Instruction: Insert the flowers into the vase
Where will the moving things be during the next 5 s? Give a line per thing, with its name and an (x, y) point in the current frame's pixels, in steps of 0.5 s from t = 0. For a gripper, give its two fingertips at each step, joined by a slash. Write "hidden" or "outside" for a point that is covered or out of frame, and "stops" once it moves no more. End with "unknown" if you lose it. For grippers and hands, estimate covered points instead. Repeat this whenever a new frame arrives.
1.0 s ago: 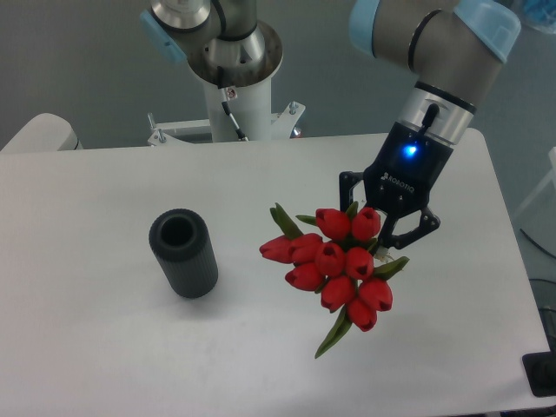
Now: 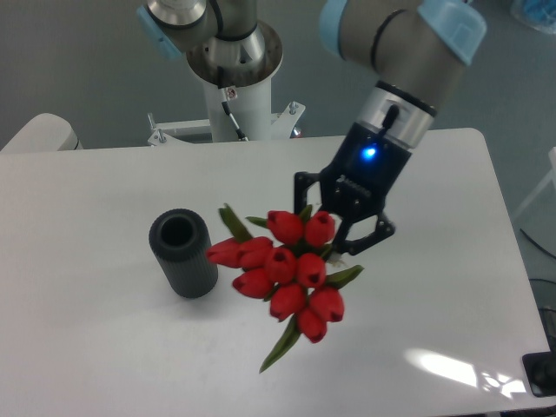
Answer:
red tulip bouquet: (285, 275) (228, 244) (160, 174) (103, 149) (98, 154) (93, 158) (100, 163) (107, 175) (116, 190) (126, 210) (132, 221)
gripper: (315, 272)/(295, 259) (251, 260)/(230, 244) (180, 193)/(162, 176) (139, 186)/(123, 169) (125, 188)/(112, 172) (131, 197)/(118, 180) (137, 199)/(124, 183) (139, 204)/(127, 188) (144, 214)/(132, 198) (154, 230)/(143, 215) (161, 239)/(149, 224)

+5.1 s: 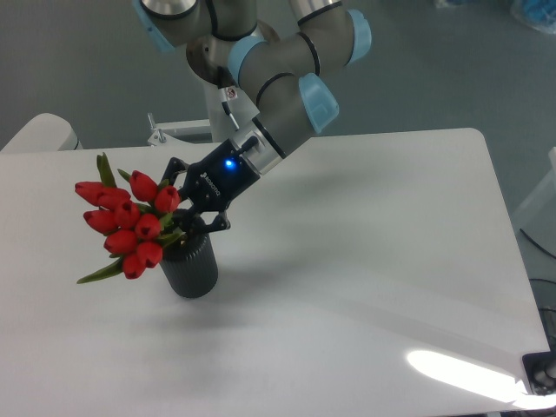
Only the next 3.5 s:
red tulip bouquet: (133, 223) (142, 227) (157, 231) (160, 228) stops
gripper: (161, 239)/(149, 223) (164, 241)/(150, 222) (189, 248)/(164, 219) (209, 249)/(172, 208) (259, 234)/(217, 200) (350, 209)/(297, 188) (407, 187)/(354, 167) (432, 173)/(387, 145)

